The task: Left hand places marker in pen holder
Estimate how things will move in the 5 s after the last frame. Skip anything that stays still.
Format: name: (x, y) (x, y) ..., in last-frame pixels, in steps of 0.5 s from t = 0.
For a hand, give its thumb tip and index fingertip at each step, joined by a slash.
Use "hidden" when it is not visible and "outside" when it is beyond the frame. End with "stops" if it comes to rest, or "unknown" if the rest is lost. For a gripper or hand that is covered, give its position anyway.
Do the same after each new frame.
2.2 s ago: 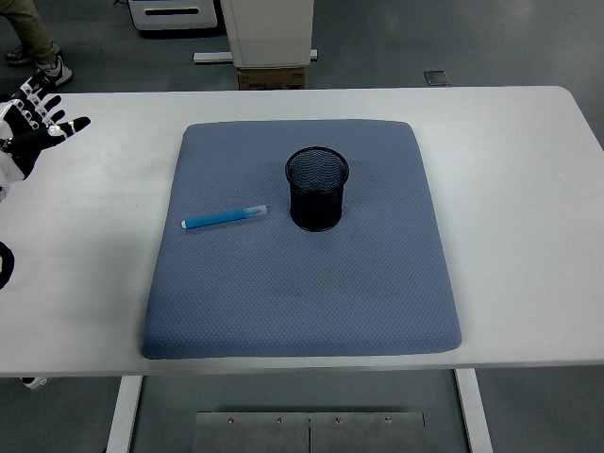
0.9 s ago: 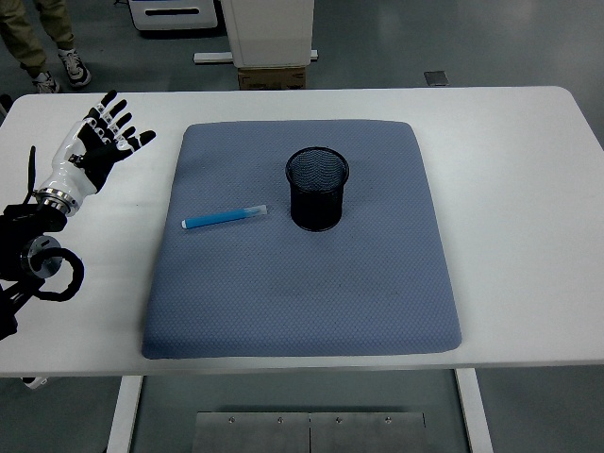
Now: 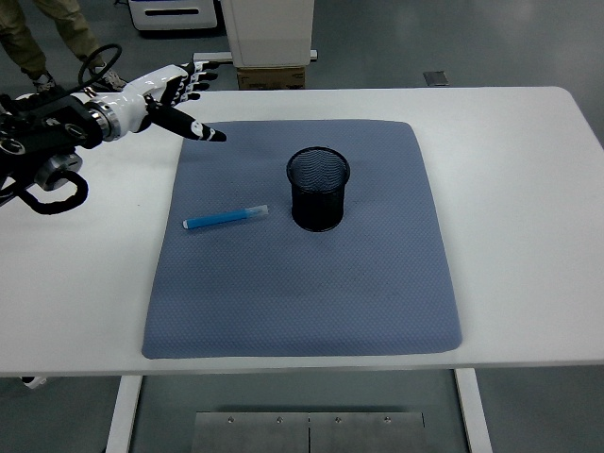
five-fingered robot hand: (226, 139)/(219, 64) (234, 198)/(254, 127) (205, 220)/(233, 156) (226, 241)/(258, 180) (225, 237)/(257, 177) (217, 228)/(247, 193) (224, 227)/(250, 200) (231, 224)/(251, 208) (234, 227)/(253, 212) (235, 228)/(252, 216) (236, 226)/(251, 218)

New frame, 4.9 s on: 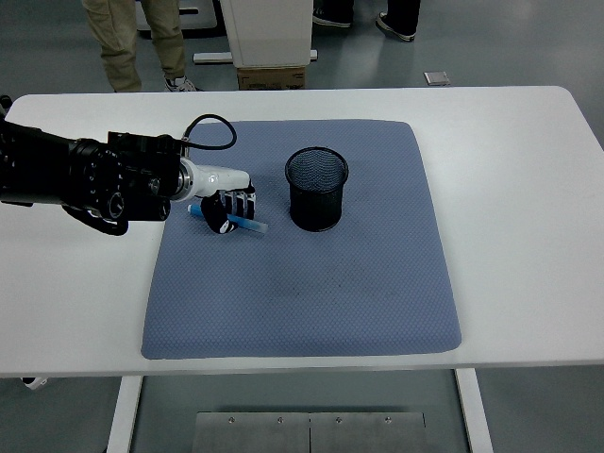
blue marker: (227, 219) (227, 215) (228, 193) (243, 143) (298, 134) (344, 143) (356, 146) (362, 143) (351, 150) (315, 190) (318, 187)
five-fingered robot hand: (236, 226)/(251, 218) (236, 223)/(250, 216) (237, 201)/(251, 193) (252, 153)/(267, 143) (306, 145)/(321, 134) (349, 156)/(365, 145) (362, 157)/(377, 144) (370, 151)/(382, 137) (367, 151)/(377, 129) (347, 150)/(354, 101) (277, 107)/(268, 36)

